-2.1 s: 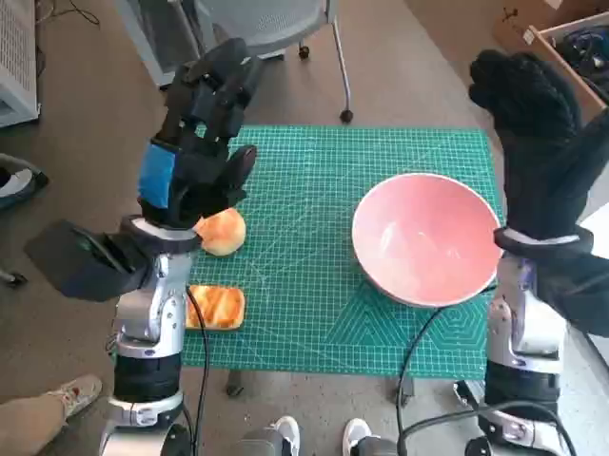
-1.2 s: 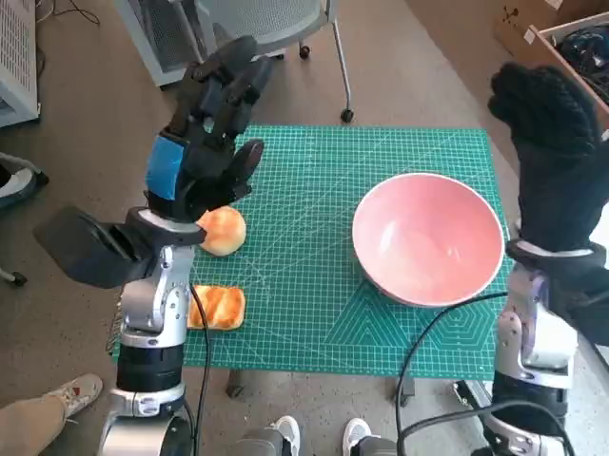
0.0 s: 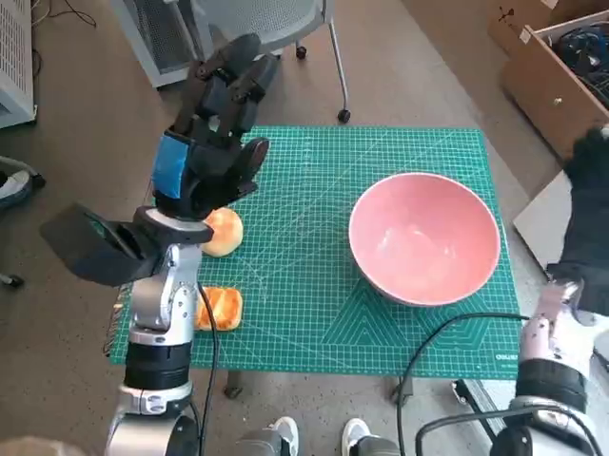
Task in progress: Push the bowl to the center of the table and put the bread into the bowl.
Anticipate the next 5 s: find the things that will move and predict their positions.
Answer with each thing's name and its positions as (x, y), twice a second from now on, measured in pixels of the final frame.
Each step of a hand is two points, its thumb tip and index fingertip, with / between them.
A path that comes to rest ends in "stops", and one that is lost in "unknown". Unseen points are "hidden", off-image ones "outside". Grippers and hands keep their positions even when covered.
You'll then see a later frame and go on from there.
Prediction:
pink bowl: (426, 240) (418, 237) (402, 230) (370, 231) (341, 233) (329, 236) stops
hand on the left: (264, 142)/(272, 58) (252, 145)/(259, 60) (239, 153)/(245, 65) (222, 161)/(219, 74) (209, 168)/(199, 83) (203, 174)/(192, 89) (195, 182)/(179, 92) (178, 218)/(169, 118) (171, 278)/(186, 176) (179, 321)/(210, 232) (190, 347)/(228, 270)
hand on the right: (607, 179)/(606, 131) (582, 181)/(559, 162) (532, 193)/(493, 178) (492, 182)/(449, 171) (459, 168)/(415, 161) (453, 156)/(410, 151) (504, 129)/(451, 112) (565, 109)/(497, 67) (575, 118)/(498, 65) (565, 110)/(487, 65) (562, 105)/(482, 64)

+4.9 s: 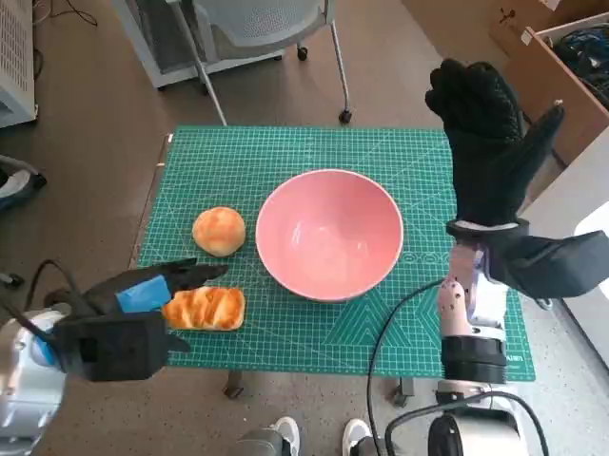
long striped bread: (203, 307) (203, 307) (206, 297) (204, 301) (213, 229) (285, 201) (333, 216) (338, 255) (337, 234) (326, 250) (325, 257)
hand on the left: (188, 349)/(226, 269) (194, 342)/(232, 273) (202, 325)/(232, 275) (190, 326)/(228, 283) (206, 256)/(243, 202) (276, 230)/(316, 174) (324, 241)/(364, 193) (323, 256)/(368, 189) (313, 253)/(357, 169) (280, 244)/(316, 152) (223, 230)/(243, 139)
hand on the right: (560, 105)/(481, 65) (567, 109)/(486, 63) (572, 108)/(491, 61) (573, 118)/(491, 69) (572, 119)/(489, 70) (572, 123)/(491, 74) (589, 132)/(507, 81) (594, 140)/(514, 88) stops

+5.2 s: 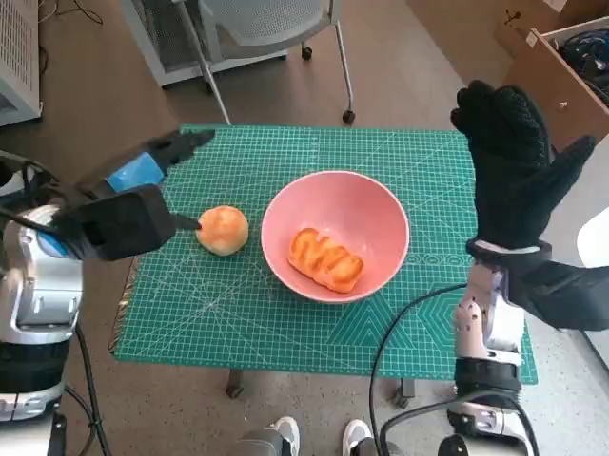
round bread bun: (219, 231) (219, 231) (219, 231) (220, 225) (223, 210) (226, 195) (250, 179) (302, 189) (339, 203) (359, 209) (356, 219)
hand on the left: (200, 225)/(213, 134) (207, 251)/(226, 170) (218, 257)/(237, 187) (225, 254)/(245, 194) (226, 237)/(249, 186) (226, 221)/(253, 177) (249, 207)/(280, 160) (301, 219)/(336, 168) (329, 237)/(365, 173) (338, 249)/(368, 162) (329, 240)/(346, 138)
hand on the right: (592, 139)/(512, 87) (590, 135)/(510, 87) (595, 134)/(515, 86) (598, 135)/(517, 86) (598, 136)/(517, 86) (598, 138)/(516, 87) (599, 139)/(517, 88) (597, 143)/(516, 92) (598, 147)/(517, 95) (602, 149)/(521, 97) (604, 148)/(522, 95)

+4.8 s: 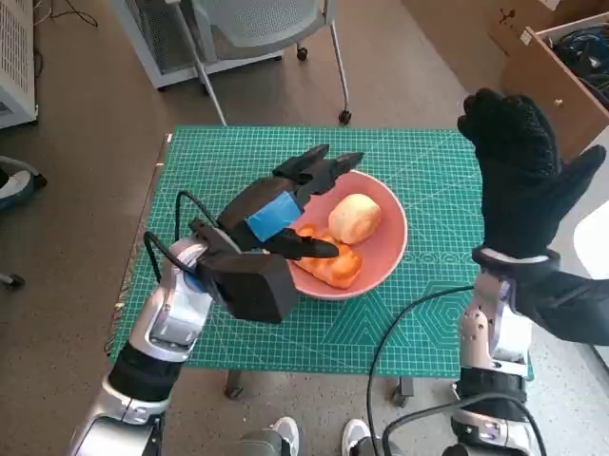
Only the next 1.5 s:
hand on the left: (337, 252)/(362, 155) (317, 223)/(324, 112) (247, 143)/(239, 56) (235, 134)/(227, 51)
hand on the right: (602, 149)/(521, 97) (606, 145)/(523, 92) (598, 130)/(512, 80) (594, 124)/(508, 74)

